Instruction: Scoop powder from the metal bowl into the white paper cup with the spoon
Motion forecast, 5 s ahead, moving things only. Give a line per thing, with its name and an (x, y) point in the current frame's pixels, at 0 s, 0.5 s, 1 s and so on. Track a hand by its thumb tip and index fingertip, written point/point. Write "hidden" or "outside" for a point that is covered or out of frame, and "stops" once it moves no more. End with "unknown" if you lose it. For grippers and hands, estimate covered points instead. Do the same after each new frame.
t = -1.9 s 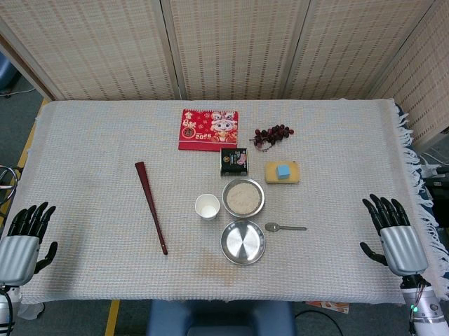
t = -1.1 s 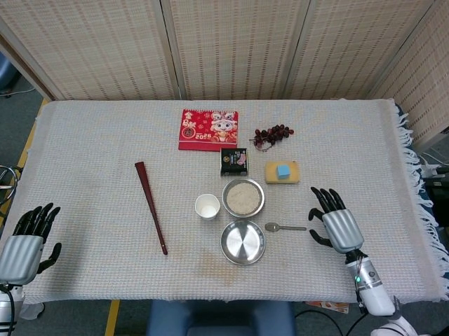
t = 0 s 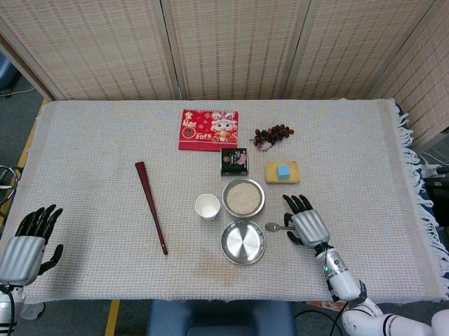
metal spoon: (285, 228) (285, 228) (284, 228) (284, 228) (284, 227) (284, 226) (284, 225) (287, 218) (282, 203) (269, 192) (258, 193)
right robot hand: (288, 232)/(287, 225) (288, 230)/(287, 225) (286, 231)/(285, 226) (285, 231)/(284, 226) (286, 229)/(284, 225) (286, 229)/(285, 224) (286, 228)/(286, 224) (290, 221)/(289, 216) (285, 206)/(284, 201) (272, 195)/(269, 189) (259, 197)/(255, 190)

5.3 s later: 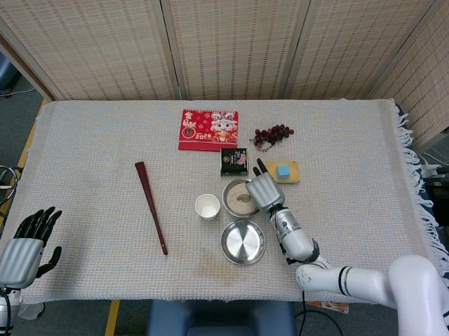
metal spoon: (255, 196) (253, 200) (255, 198) (259, 195) (259, 194) (252, 191) (233, 194) (219, 198) (220, 201) (222, 203) (230, 206)
right robot hand: (256, 200)/(253, 192) (254, 203)/(252, 197) (257, 201)/(256, 196) (262, 198)/(261, 193) (262, 197)/(261, 192) (255, 194)/(254, 189) (236, 196)/(235, 190) (222, 200)/(220, 194) (222, 202)/(216, 196) (223, 205)/(214, 198) (234, 209)/(229, 202)

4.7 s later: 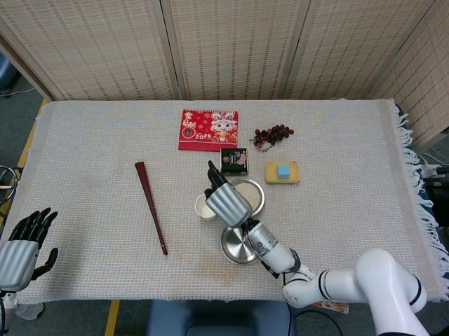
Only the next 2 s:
metal spoon: (223, 204) (235, 207) (247, 231) (245, 239) (245, 242)
right robot hand: (224, 207)/(214, 199) (241, 210)/(239, 204) (248, 234)/(246, 228) (248, 240)/(245, 234) (252, 238)/(240, 220)

